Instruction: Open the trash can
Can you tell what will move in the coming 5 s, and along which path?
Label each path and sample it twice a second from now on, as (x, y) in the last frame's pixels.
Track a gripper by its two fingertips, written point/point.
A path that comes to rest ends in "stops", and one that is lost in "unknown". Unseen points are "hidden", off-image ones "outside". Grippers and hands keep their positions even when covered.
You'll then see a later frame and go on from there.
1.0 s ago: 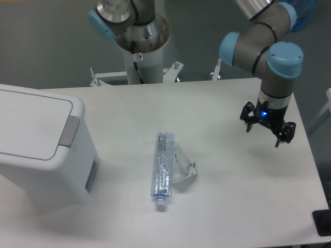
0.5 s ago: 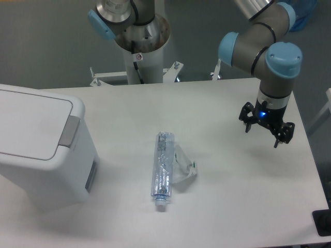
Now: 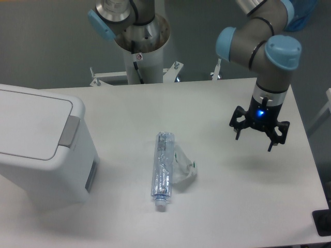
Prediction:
gripper: (270, 148)/(240, 137) (250, 151)/(217, 144) (214, 152)/(174, 146) (149, 149)/(108, 137) (124, 144)/(85, 130) (109, 143)/(71, 127) (107, 146)/(71, 131) (107, 146)/(70, 131) (133, 145)/(95, 132) (231, 144)/(194, 137) (261, 146)/(229, 137)

